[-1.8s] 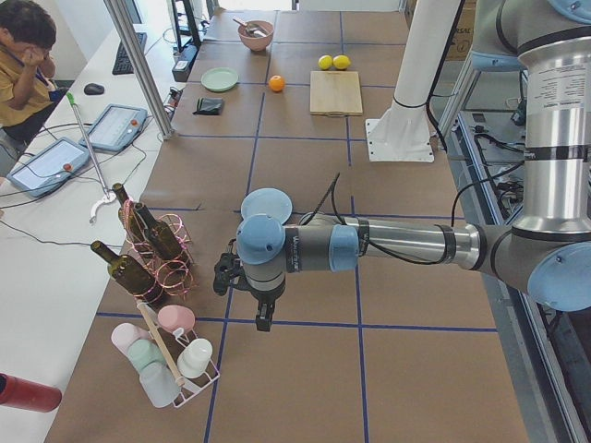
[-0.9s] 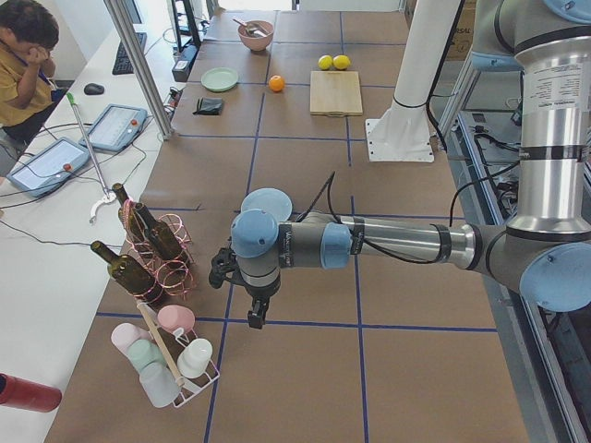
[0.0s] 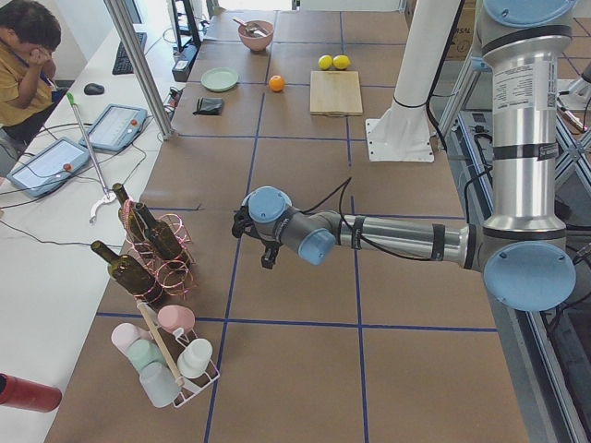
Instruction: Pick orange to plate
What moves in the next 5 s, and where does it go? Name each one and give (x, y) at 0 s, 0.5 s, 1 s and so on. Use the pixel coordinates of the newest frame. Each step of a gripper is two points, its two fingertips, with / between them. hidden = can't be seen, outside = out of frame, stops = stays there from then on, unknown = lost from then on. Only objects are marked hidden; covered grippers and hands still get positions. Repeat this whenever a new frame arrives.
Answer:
light blue plate: (267, 207) (267, 207) (266, 208) (266, 204) (268, 177) (269, 151) (275, 138) (284, 135) stops
robot's left gripper: (273, 261)/(282, 235) (275, 239)/(278, 218) (273, 239)/(274, 222) (271, 236)/(272, 226) (268, 224)/(268, 224) (265, 178)/(265, 177) (285, 142)/(285, 141) (290, 143)/(290, 143) (290, 147)/(290, 146) (291, 155)/(288, 139) (291, 156)/(288, 137)
robot's right gripper: (299, 6)/(296, 2) (298, 7)/(294, 3) (298, 7)/(294, 4) (298, 7)/(294, 4) (299, 8)/(294, 4) (298, 8)/(294, 4) (299, 9)/(294, 6) (296, 13)/(291, 10) (286, 21)/(282, 18) (282, 45)/(277, 39) (279, 69)/(277, 60)

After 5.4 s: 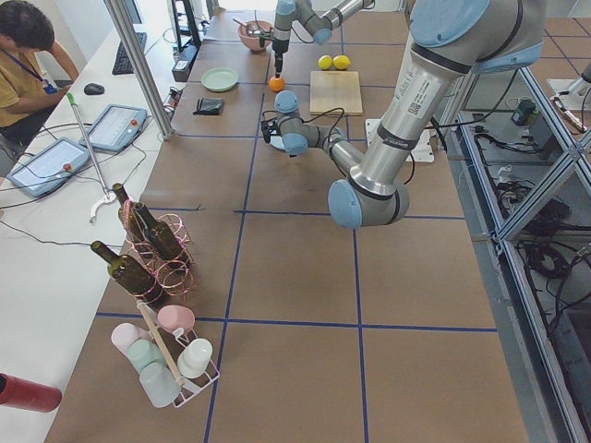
orange: (276, 83) (276, 83) (276, 83) (276, 83) (276, 84) (280, 103) (283, 115) hidden hidden hidden (288, 129)
robot's left gripper: (292, 155)/(288, 137) (292, 153)/(288, 135) (292, 153)/(288, 135) (293, 154)/(289, 135) (293, 153)/(290, 134) (299, 152)/(295, 132) (304, 157)/(300, 137) stops
robot's right gripper: (278, 77)/(277, 67) (277, 81)/(277, 71) (276, 86)/(276, 76) (276, 89)/(275, 79) (275, 87)/(275, 79) (278, 102)/(281, 95) (283, 126)/(287, 119) (285, 131)/(289, 123) (284, 131)/(288, 124) (284, 131)/(288, 122) (285, 115)/(289, 108)

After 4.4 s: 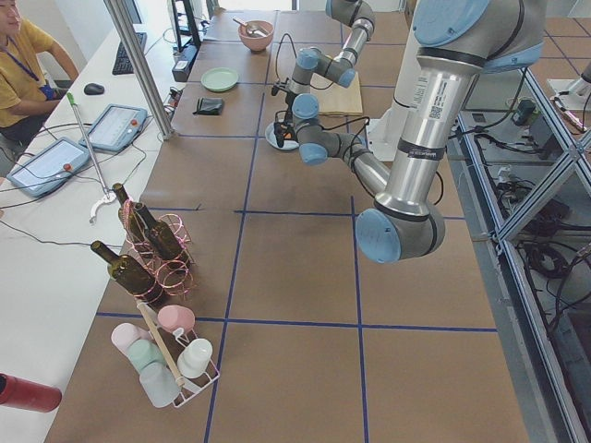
robot's left gripper: (304, 159)/(300, 138) (305, 159)/(301, 138) (306, 176)/(305, 154) (286, 225)/(293, 202) (260, 295)/(274, 267) (264, 315)/(274, 281) (263, 307)/(271, 273) (260, 307)/(270, 274) (263, 306)/(273, 274) (275, 311)/(284, 279) (279, 315)/(287, 282)
robot's right gripper: (284, 131)/(288, 123) (285, 122)/(289, 114) (282, 77)/(288, 72) (282, 31)/(283, 25) (292, 7)/outside (299, 3)/outside stops

